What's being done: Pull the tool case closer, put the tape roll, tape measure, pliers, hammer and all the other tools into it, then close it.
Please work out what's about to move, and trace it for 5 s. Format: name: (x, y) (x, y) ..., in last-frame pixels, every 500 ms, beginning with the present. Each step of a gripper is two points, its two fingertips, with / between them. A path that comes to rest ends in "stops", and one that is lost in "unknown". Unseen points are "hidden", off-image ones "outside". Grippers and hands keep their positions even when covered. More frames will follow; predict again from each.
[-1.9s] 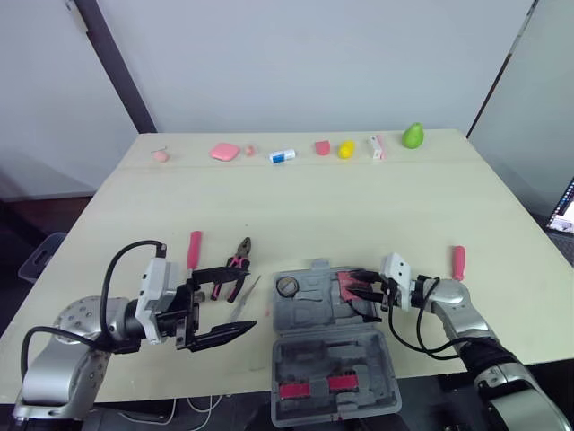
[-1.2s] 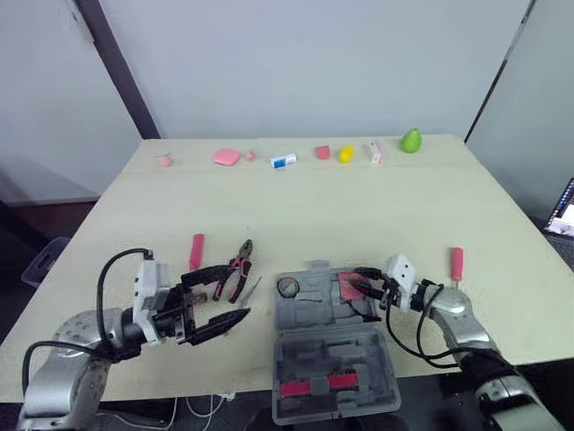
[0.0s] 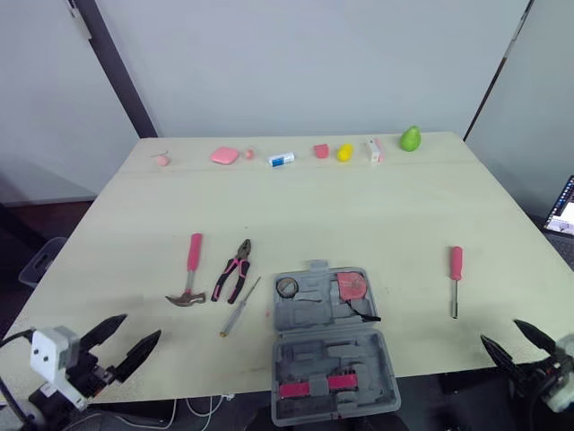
pink and black pliers: (234, 271) (234, 271) (236, 270) (243, 270) (248, 271) (248, 271) (249, 271) (250, 271) (248, 270) (243, 269) (254, 255)
clear tester screwdriver: (239, 310) (239, 310) (241, 309) (250, 311) (259, 314) stops
left gripper: (126, 314)/(161, 330) (189, 288)/(214, 298) (229, 270)/(249, 276) (231, 265)/(252, 268) (227, 263)/(251, 266) (224, 263)/(250, 267) (227, 264)/(253, 267) (232, 265)/(258, 267) (235, 266)/(260, 267) (233, 267)/(254, 268) (255, 245)/(270, 256)
right gripper: (513, 320)/(480, 336) (437, 276)/(416, 308) (390, 247)/(378, 287) (386, 243)/(375, 282) (383, 245)/(371, 284) (381, 244)/(370, 284) (380, 246)/(368, 285) (379, 247)/(367, 287) (378, 249)/(366, 288) (377, 249)/(365, 288) (369, 250)/(359, 290)

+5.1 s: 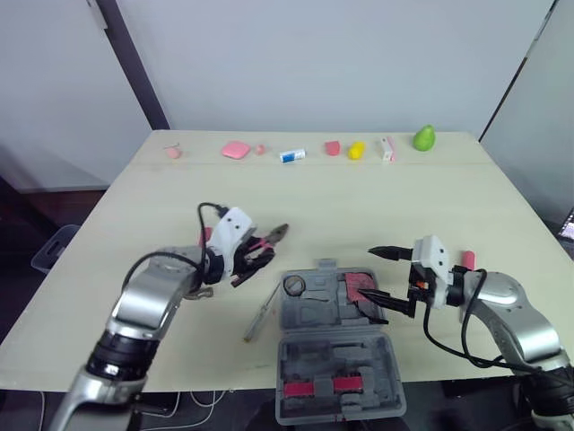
pink and black pliers: (257, 251) (279, 256) (300, 260) (317, 264) (320, 267) (337, 268) (359, 271) (345, 286) (330, 304) (321, 307) (320, 309)
left gripper: (260, 240)/(274, 253) (284, 245)/(294, 261) (307, 250)/(314, 268) (327, 255)/(329, 275) (328, 257)/(327, 282) (316, 252)/(313, 286) (275, 255)/(270, 296) (239, 272)/(231, 321) (236, 272)/(228, 322) (242, 274)/(233, 322) (245, 272)/(237, 320)
right gripper: (368, 251)/(357, 290) (357, 250)/(348, 290) (346, 250)/(340, 289) (337, 251)/(333, 287) (337, 259)/(335, 278) (354, 265)/(353, 274) (378, 271)/(378, 279) (365, 283)/(364, 291) (346, 298)/(346, 306) (338, 302)/(338, 309) (336, 304)/(336, 312)

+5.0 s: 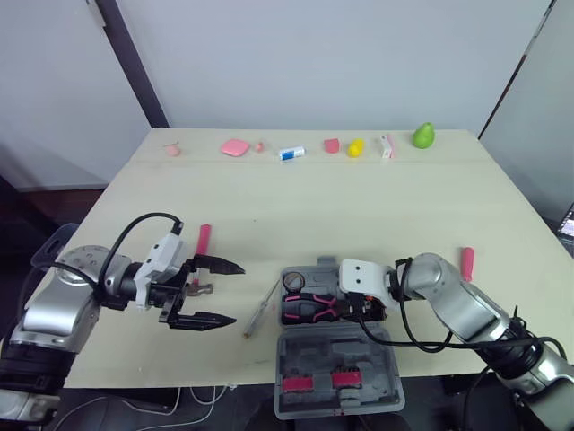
left gripper: (245, 272)/(237, 320) (247, 273)/(239, 321) (248, 275)/(239, 323) (248, 276)/(240, 324) (243, 270)/(244, 312) (224, 261)/(243, 289) (144, 317)/(175, 334) (145, 325)/(176, 343) (195, 315)/(217, 345) (237, 320)/(248, 344) (260, 337)/(260, 341)
right gripper: (336, 304)/(336, 312) (318, 287)/(321, 293) (321, 294)/(323, 299) (323, 298)/(325, 303) (342, 292)/(342, 297) (413, 249)/(411, 253) (518, 318)/(485, 332) (527, 335)/(494, 350) (475, 316)/(452, 342) (427, 312)/(417, 333) (399, 323)/(398, 326)

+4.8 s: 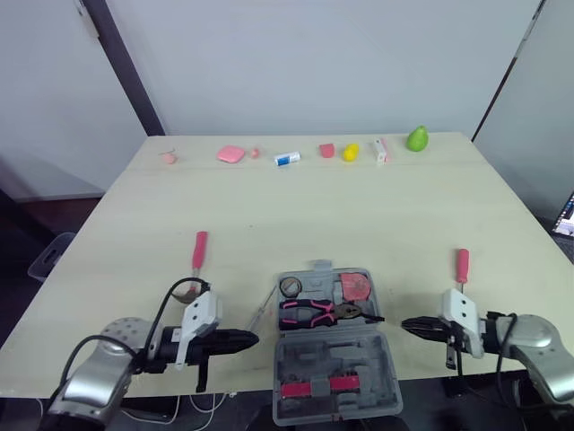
grey tool case: (332, 345) (332, 345) (332, 345) (335, 346) (338, 344) (336, 334) (334, 321) (331, 308) (330, 304) stops
pink and black pliers: (318, 313) (318, 313) (318, 313) (319, 314) (322, 313) (322, 304) (321, 293) (320, 281) (319, 279) stops
pink tape measure: (358, 286) (358, 286) (358, 286) (358, 286) (359, 286) (358, 279) (357, 270) (355, 261) (354, 258) stops
black tape roll: (292, 286) (292, 286) (292, 286) (292, 286) (295, 286) (295, 278) (296, 268) (296, 259) (295, 256) stops
left gripper: (257, 337)/(258, 340) (263, 338)/(264, 342) (268, 340)/(269, 344) (281, 337)/(281, 340) (288, 334)/(288, 337) (289, 323)/(289, 326) (288, 310)/(288, 313) (288, 297)/(288, 300) stops
right gripper: (402, 322)/(401, 325) (394, 324)/(394, 327) (386, 326)/(386, 328) (383, 325)/(383, 328) (379, 325)/(379, 328) (376, 317)/(376, 319) (373, 306)/(373, 309) (370, 296)/(370, 298) (368, 292)/(368, 295) stops

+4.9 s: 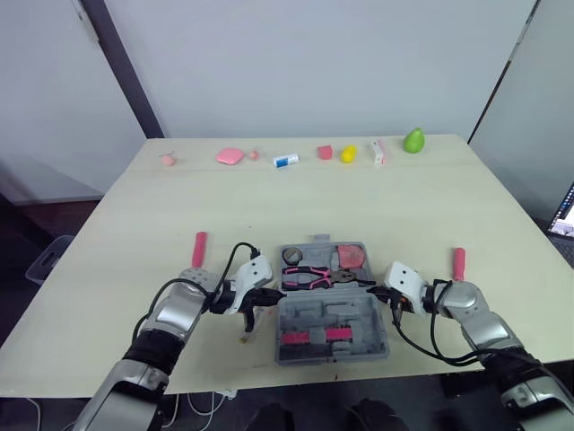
left gripper: (286, 294)/(286, 296) (287, 293)/(287, 296) (287, 292)/(287, 295) (288, 292)/(288, 295) (289, 292)/(289, 295) (277, 295)/(277, 298) (207, 281)/(233, 305) (126, 332)/(161, 349) (170, 325)/(204, 335) (214, 318)/(247, 320) (242, 313)/(271, 311)
right gripper: (366, 289)/(366, 292) (367, 289)/(367, 292) (367, 289)/(367, 292) (368, 289)/(368, 292) (369, 289)/(369, 292) (394, 288)/(394, 291) (459, 292)/(447, 301) (541, 339)/(504, 352) (494, 314)/(472, 341) (447, 288)/(439, 331) (419, 273)/(420, 324)

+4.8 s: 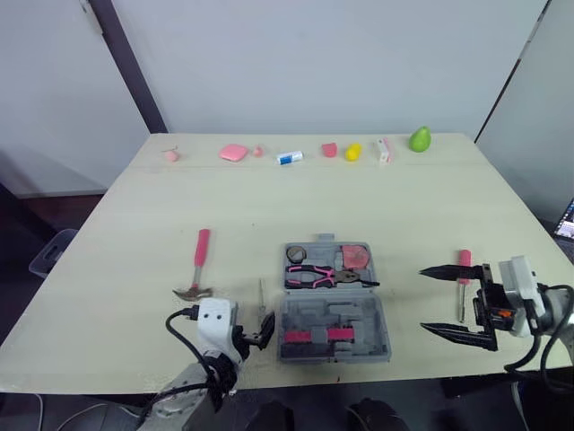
clear tester screwdriver: (264, 315) (260, 314) (255, 314) (252, 310) (250, 303) (249, 295) (260, 283) (292, 292) (314, 301) (318, 299) (322, 300)
left gripper: (240, 314)/(274, 312) (244, 312)/(267, 310) (247, 309)/(261, 309) (249, 305)/(257, 305) (249, 297)/(256, 299) (249, 290)/(256, 292) (266, 277)/(270, 281) (298, 290)/(299, 296) (319, 298)/(321, 304) (322, 297)/(324, 303) (327, 295)/(327, 304)
right gripper: (419, 272)/(420, 324) (420, 273)/(420, 325) (422, 275)/(421, 326) (422, 276)/(421, 326) (422, 278)/(420, 327) (422, 279)/(419, 328) (420, 278)/(417, 326) (420, 277)/(415, 325) (424, 281)/(417, 327) (426, 284)/(418, 331) (426, 285)/(418, 332)

